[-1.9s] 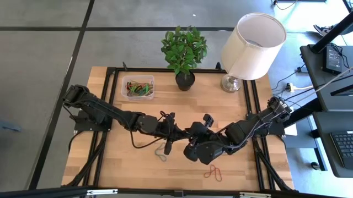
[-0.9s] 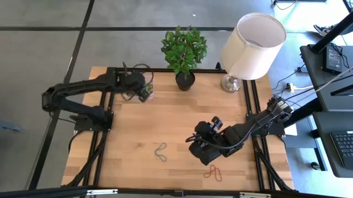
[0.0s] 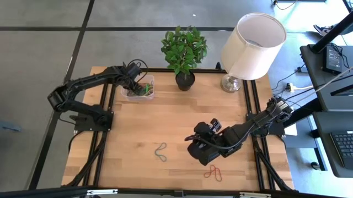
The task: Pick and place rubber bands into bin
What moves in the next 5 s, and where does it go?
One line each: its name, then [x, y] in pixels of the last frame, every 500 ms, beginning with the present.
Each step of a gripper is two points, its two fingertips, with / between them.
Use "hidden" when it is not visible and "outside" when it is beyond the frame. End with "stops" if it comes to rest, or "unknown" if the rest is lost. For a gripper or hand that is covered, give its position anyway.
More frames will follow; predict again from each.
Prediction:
red rubber band: [213, 173] [213, 173] [213, 173] [213, 173] [213, 173] [213, 172] [213, 166] [214, 161] [211, 154] [202, 145] [201, 140]
robot's left gripper: [130, 84]/[134, 87] [139, 92]/[142, 94] [156, 109]/[156, 111] [156, 123]/[156, 124] [155, 126]/[155, 127] [156, 125]/[156, 127] [156, 125]/[156, 127] [156, 125]/[156, 127] [169, 128]/[169, 130] [196, 135]/[197, 140] [202, 126]/[204, 135]
robot's right gripper: [192, 136]/[197, 131] [214, 141]/[217, 137] [223, 161]/[223, 159] [216, 167]/[214, 162] [213, 165]/[212, 161] [213, 166]/[212, 163] [211, 167]/[211, 164] [213, 165]/[212, 165] [209, 151]/[209, 151] [203, 137]/[203, 137] [201, 134]/[201, 134]

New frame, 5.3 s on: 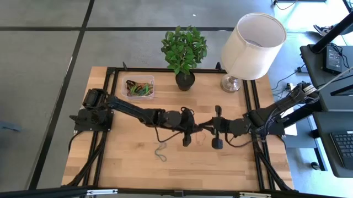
red rubber band: [200, 138] [179, 121] [159, 105] [138, 88] stops
robot's left gripper: [203, 129]/[203, 130] [174, 99]/[174, 99] [146, 80]/[146, 80] [144, 80]/[144, 80] [144, 81]/[144, 81] [144, 81]/[144, 81] [145, 80]/[145, 80] [144, 80]/[145, 81] [145, 78]/[146, 82] [157, 108]/[155, 112] [166, 136]/[165, 140]
robot's right gripper: [199, 127]/[199, 126] [196, 113]/[197, 109] [196, 108]/[198, 104] [197, 109]/[197, 109] [205, 111]/[205, 111] [219, 113]/[219, 113] [222, 117]/[222, 117] [222, 114]/[221, 113] stops

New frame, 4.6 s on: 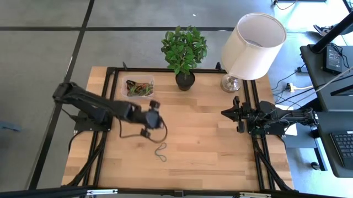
grey-blue rubber band: [161, 152] [161, 152] [161, 152] [161, 152] hidden hidden hidden hidden hidden [141, 89] [141, 89]
robot's left gripper: [160, 115]/[159, 120] [166, 139]/[165, 142] [164, 143]/[163, 145] [167, 138]/[167, 138] [151, 96]/[151, 96] [138, 76]/[138, 76] [143, 86]/[143, 86] [145, 84]/[146, 87] [138, 64]/[142, 69] [149, 78]/[151, 83] [148, 101]/[148, 108]

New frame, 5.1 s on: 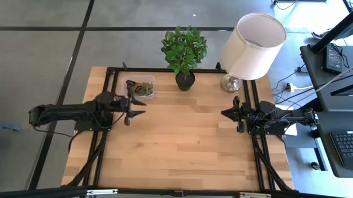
robot's left gripper: [147, 105]/[146, 111] [144, 112]/[143, 118] [142, 110]/[141, 116] stops

